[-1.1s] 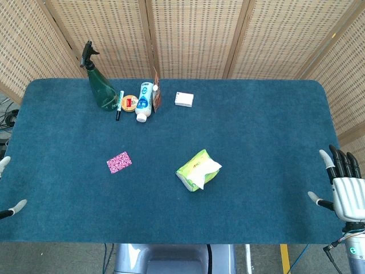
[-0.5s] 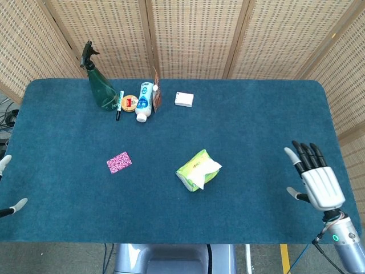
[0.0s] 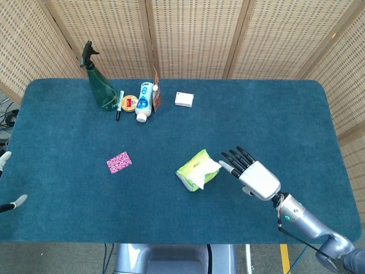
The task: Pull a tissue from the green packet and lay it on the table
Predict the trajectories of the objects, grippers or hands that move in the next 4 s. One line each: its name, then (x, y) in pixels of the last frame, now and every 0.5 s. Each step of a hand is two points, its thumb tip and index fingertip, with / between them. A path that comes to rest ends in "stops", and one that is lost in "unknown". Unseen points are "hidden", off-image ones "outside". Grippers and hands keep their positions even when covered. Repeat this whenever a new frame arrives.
white tissue: (204, 172) (203, 172) (202, 173) (202, 166) (202, 154) (206, 185) (216, 212) (220, 214) (220, 214)
right robot hand: (243, 189)/(220, 162) (213, 178)/(200, 166) (207, 175)/(200, 170) (209, 166)/(204, 162) (214, 154)/(210, 148) (220, 199)/(216, 198) (220, 219)/(216, 219) (227, 207)/(220, 199) (272, 179)/(268, 153)

